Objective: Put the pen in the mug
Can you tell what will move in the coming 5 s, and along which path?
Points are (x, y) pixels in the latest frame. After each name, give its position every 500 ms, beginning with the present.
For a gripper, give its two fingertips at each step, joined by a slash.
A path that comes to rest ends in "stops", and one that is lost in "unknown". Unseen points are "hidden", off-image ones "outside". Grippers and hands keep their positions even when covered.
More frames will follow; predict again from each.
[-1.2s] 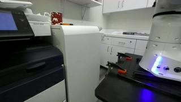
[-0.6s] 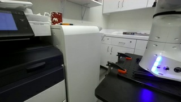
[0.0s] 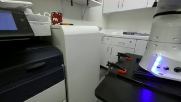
orange and black pen: (66, 24) (66, 24) (66, 24) (66, 24) (64, 22) (60, 15) (56, 7) (53, 1) (52, 3) (54, 9) (54, 16)
black robot gripper: (72, 6)/(88, 6) (64, 12)/(77, 12) (60, 20)/(67, 20) (59, 25)/(62, 25) (59, 23)/(60, 23) outside outside outside outside (50, 3)/(51, 4) (50, 2)/(53, 4)

